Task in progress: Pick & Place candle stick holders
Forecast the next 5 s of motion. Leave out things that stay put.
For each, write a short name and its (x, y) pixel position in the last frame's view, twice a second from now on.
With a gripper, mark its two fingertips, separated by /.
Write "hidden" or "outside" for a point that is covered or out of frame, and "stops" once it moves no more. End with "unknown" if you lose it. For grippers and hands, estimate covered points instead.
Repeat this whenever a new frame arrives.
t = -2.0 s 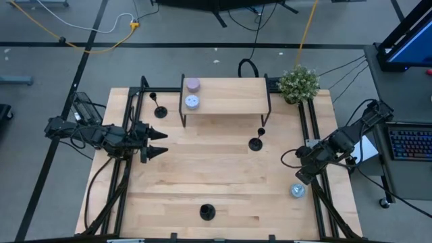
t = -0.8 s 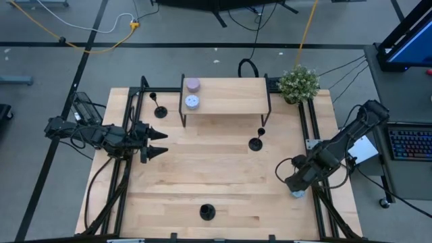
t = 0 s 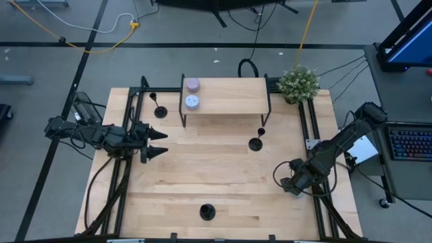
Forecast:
blue patterned candle tin: (298, 191) (297, 193) (297, 193) (298, 193) (298, 193) (300, 194) (287, 193) (273, 193) (262, 167) (251, 135) (240, 103)
robot's right gripper: (291, 189)/(306, 186) (288, 192)/(302, 189) (288, 193)/(302, 189) (289, 197)/(303, 191) (290, 197)/(303, 192) (291, 196)/(303, 191) (284, 196)/(295, 193) (267, 196)/(276, 193) (245, 182)/(248, 181) (234, 148)/(233, 146) (234, 103)/(240, 97)

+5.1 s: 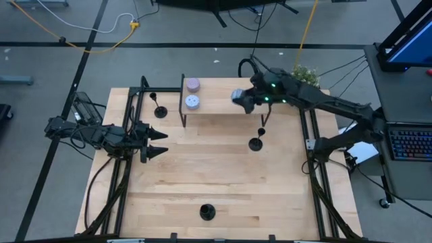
blue patterned candle tin: (238, 97) hidden hidden hidden hidden hidden (249, 100) stops
robot's left gripper: (169, 137)/(169, 149) (172, 136)/(171, 148) (177, 133)/(177, 147) (175, 122)/(176, 136) (175, 121)/(176, 134) (176, 122)/(177, 134) (180, 120)/(182, 131) (180, 120)/(182, 131) (179, 117)/(179, 126) (186, 110)/(194, 121) (205, 97)/(216, 110)
robot's right gripper: (233, 99)/(240, 94) (240, 99)/(249, 93) (249, 99)/(258, 91) (250, 104)/(257, 95) (245, 102)/(251, 92) (245, 105)/(251, 96) (245, 106)/(251, 95) (244, 104)/(250, 93) (242, 92)/(250, 81) (258, 87)/(266, 78) (271, 93)/(273, 91)

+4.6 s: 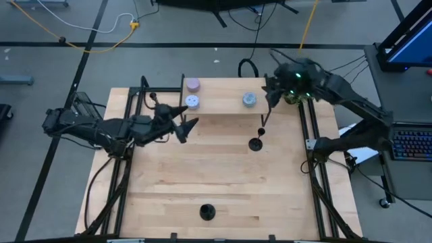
robot's left gripper: (189, 106)/(199, 118) (214, 95)/(226, 109) (237, 88)/(247, 101) (241, 89)/(251, 101) (247, 93)/(256, 105) (248, 92)/(256, 104) (246, 88)/(255, 100) (245, 86)/(254, 99) (246, 92)/(254, 106) stops
robot's right gripper: (262, 87)/(269, 80) (272, 93)/(273, 92) (273, 94)/(274, 93) (279, 99)/(280, 99) (282, 105)/(282, 104) stops

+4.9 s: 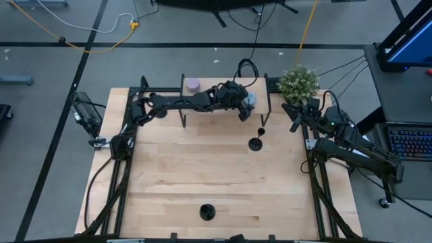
blue patterned candle tin: (249, 100) (249, 100) (249, 100) (248, 99) (245, 96) hidden hidden hidden hidden hidden (203, 96)
robot's left gripper: (247, 94)/(254, 107) (248, 93)/(256, 107) (249, 95)/(255, 104) (248, 94)/(254, 103) (244, 89)/(252, 97) (230, 86)/(240, 92) (212, 92)/(222, 98) (202, 92)/(214, 96) (199, 88)/(213, 94) (198, 77)/(213, 81) (218, 84)/(227, 93)

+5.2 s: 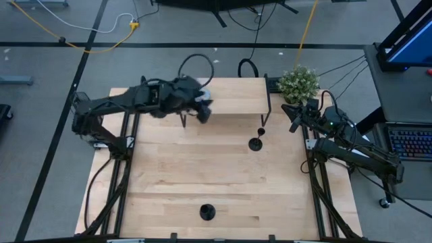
black candlestick holder: (158, 106) (158, 106) (158, 106) (158, 106) (158, 106) (157, 106) (154, 107) (156, 111) (180, 123) (204, 131) (226, 131)
robot's left gripper: (206, 92)/(214, 99) (155, 87)/(163, 89) (147, 82)/(159, 86) (150, 88)/(161, 94) (153, 96)/(162, 100) (155, 100)/(162, 104) (154, 102)/(154, 103) (148, 105)/(148, 105) (166, 117)/(167, 117) (193, 123)/(193, 123) (215, 123)/(215, 123)
robot's right gripper: (281, 106)/(281, 105) (281, 106)/(281, 105) (281, 106)/(281, 106) (281, 107)/(281, 107) (281, 108)/(281, 107) (281, 108)/(281, 107) (281, 108)/(281, 107) (279, 109)/(279, 109) (274, 112)/(274, 111) (259, 114)/(259, 113) (243, 122)/(242, 120)

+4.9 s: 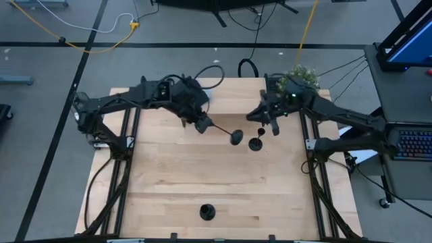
black candlestick holder: (225, 131) (228, 131) (230, 131) (232, 132) (232, 132) (231, 129) (231, 125) (235, 96) (244, 75) (254, 72) (257, 72)
robot's left gripper: (211, 123)/(211, 123) (220, 124)/(220, 124) (219, 125)/(219, 125) (220, 125)/(220, 125) (220, 125)/(220, 125) (220, 124)/(220, 125) (217, 118)/(222, 124) (201, 95)/(207, 103) (197, 104)/(204, 112) (189, 100)/(198, 107) (175, 101)/(180, 108)
robot's right gripper: (246, 119)/(246, 117) (232, 129)/(230, 124) (224, 132)/(223, 128) (223, 130)/(222, 125) (221, 127)/(220, 124) (221, 125)/(221, 124) (220, 121)/(220, 121) (225, 89)/(225, 89) (241, 62)/(241, 62) (256, 62)/(256, 62) (257, 64)/(257, 64)

